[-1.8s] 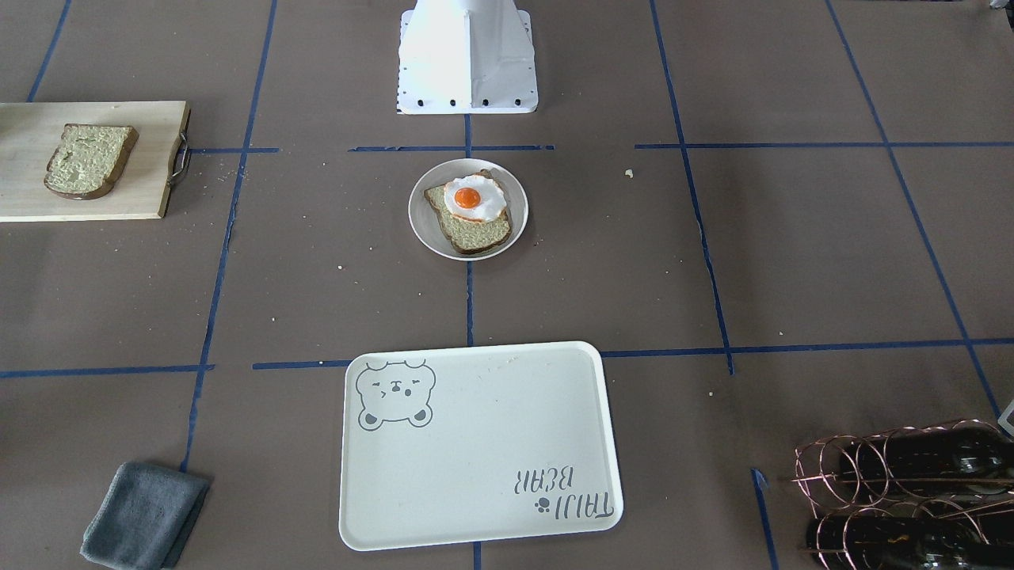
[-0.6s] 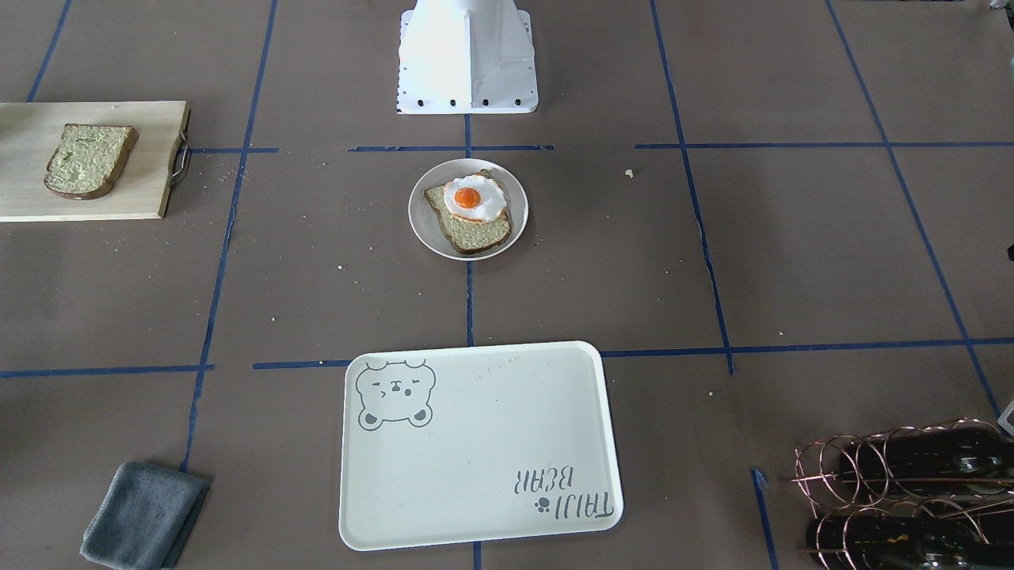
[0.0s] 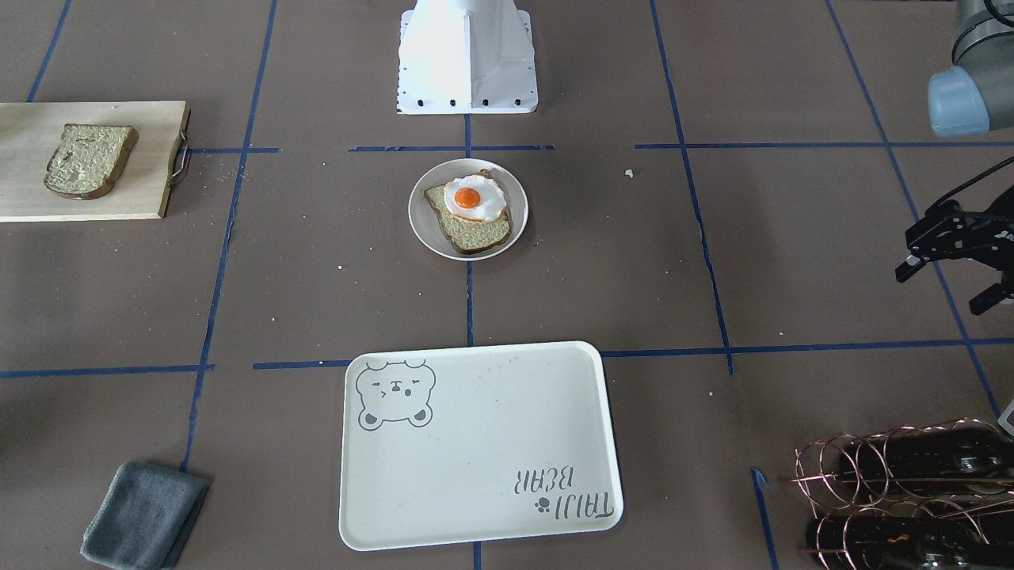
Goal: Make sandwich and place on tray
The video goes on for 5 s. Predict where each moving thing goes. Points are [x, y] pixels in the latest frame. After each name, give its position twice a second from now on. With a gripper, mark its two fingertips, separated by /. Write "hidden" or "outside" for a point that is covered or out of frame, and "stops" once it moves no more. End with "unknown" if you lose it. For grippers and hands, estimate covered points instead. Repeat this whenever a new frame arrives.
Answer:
plain bread slice: [89, 160] [89, 160] [89, 160] [89, 160] [89, 160] [89, 160] [87, 159] [86, 158] [89, 159] [99, 161] [122, 164]
robot's left gripper: [970, 308]/[902, 278] [854, 298]/[792, 274] [813, 286]/[753, 264] [792, 283]/[732, 260] stops
robot's right gripper: outside outside outside [17, 172]/outside [55, 159]/[8, 157] [76, 159]/[30, 157] [77, 157]/[45, 156] [75, 157]/[46, 156] [69, 158]/[56, 158] [75, 155]/[69, 155] [88, 150]/[86, 150]

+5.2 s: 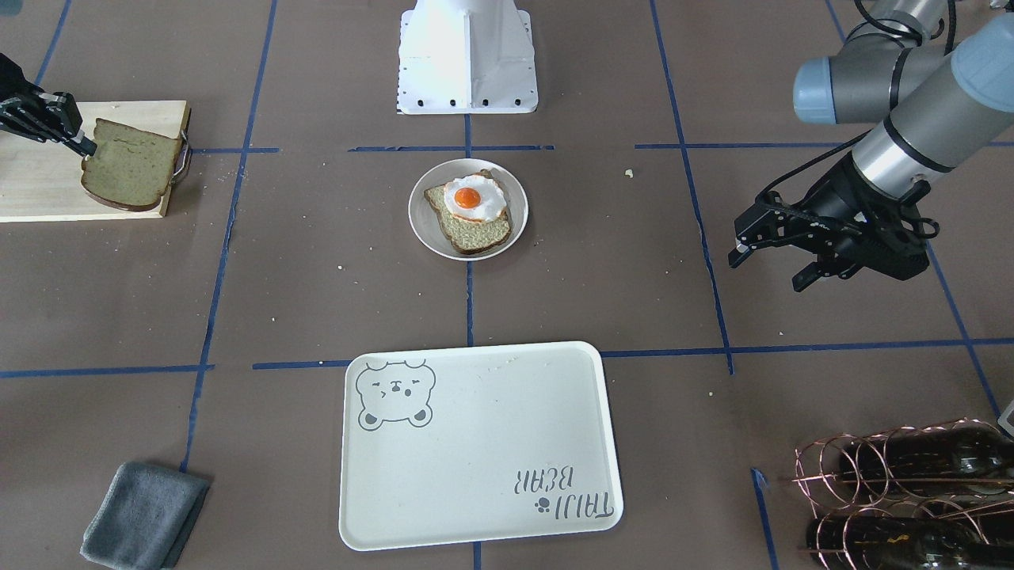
plain bread slice: [130, 165] [224, 192] [311, 198] [393, 191] [468, 184] [461, 194] [454, 204] stops
robot's left gripper: [791, 286]/[733, 264] [793, 287]/[735, 265] [796, 291]/[738, 270] [799, 302]/[742, 282] [799, 302]/[742, 283] [796, 302]/[740, 282] [761, 296]/[706, 277] [678, 274]/[625, 264] [593, 229]/[547, 226] [543, 206]/[523, 205] [529, 196]/[514, 195]
robot's right gripper: [95, 154]/[92, 154] [158, 182]/[156, 183] [327, 189]/[325, 190] [428, 173]/[425, 174] [440, 175]/[438, 176] [437, 191]/[429, 194] [440, 204]/[397, 212] [370, 232]/[313, 233] [268, 246]/[201, 250] [183, 252]/[112, 260] [167, 252]/[96, 261]

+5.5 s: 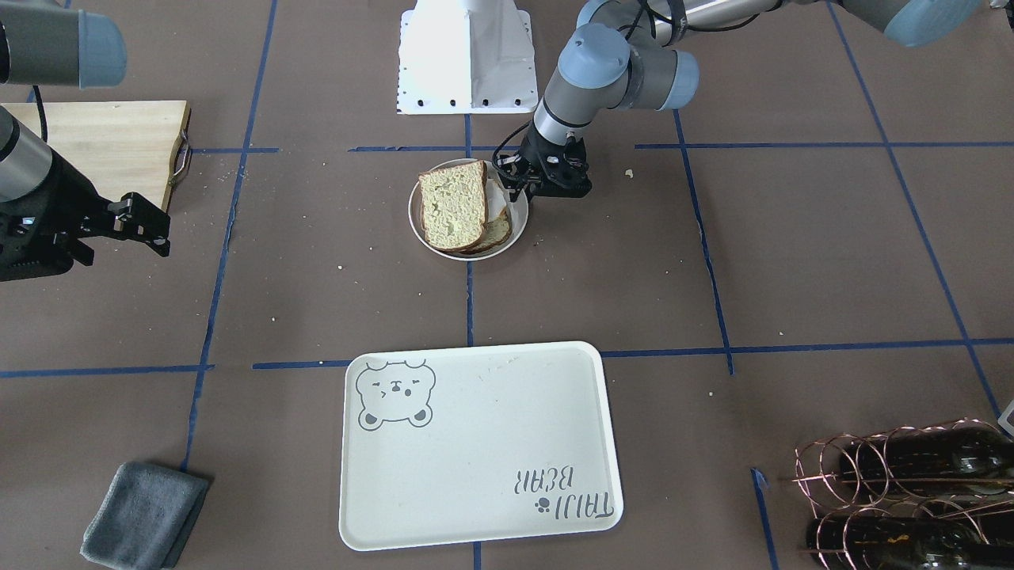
plain bread slice: [453, 206] [441, 199] [429, 195] [428, 268] [443, 352] [474, 433] [477, 450] stops
round white plate: [467, 209] [457, 203] [447, 199] [448, 268] [461, 348] [488, 426] [489, 441] stops
bread slice with egg topping: [469, 214] [458, 208] [449, 205] [451, 275] [467, 353] [496, 427] [496, 440] stops
fried egg: [474, 198] [464, 192] [455, 190] [454, 256] [465, 333] [491, 407] [490, 421] stops
robot's left gripper: [523, 198]/[510, 198] [517, 199]/[514, 199] [502, 191]/[499, 191] [506, 224]/[504, 224] [509, 314]/[507, 315] [528, 376]/[526, 378] [538, 376]/[525, 390] [597, 345]/[558, 365] [714, 338]/[660, 344] [863, 310]/[806, 315] outside/[971, 275]
robot's right gripper: [165, 251]/[95, 259] [166, 246]/[97, 255] [160, 243]/[91, 251] [126, 241]/[55, 250] [30, 232]/outside outside outside outside outside outside outside

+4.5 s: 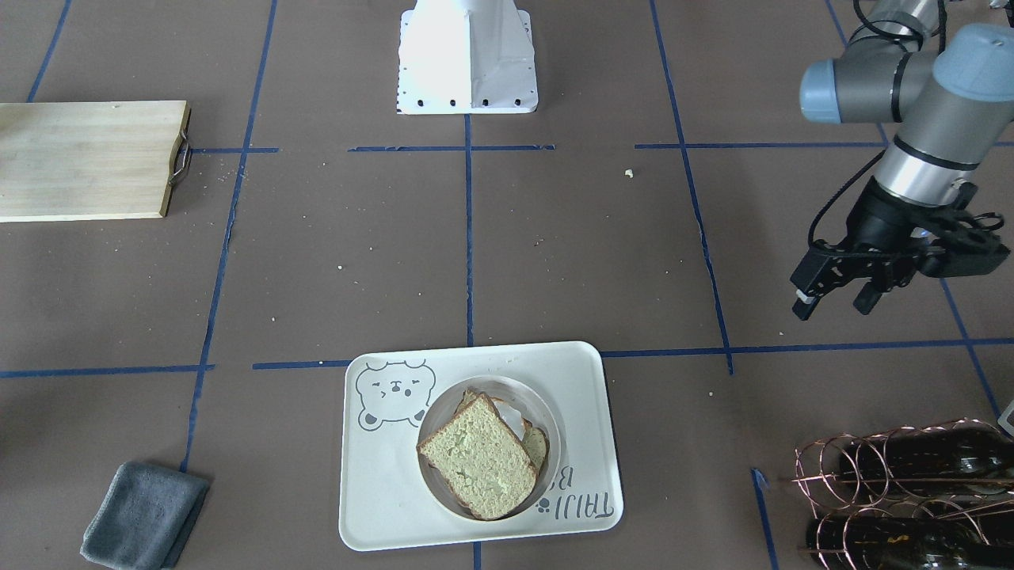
robot's left gripper: [856, 311]/[800, 316] outside/[964, 277] outside outside outside outside outside stops

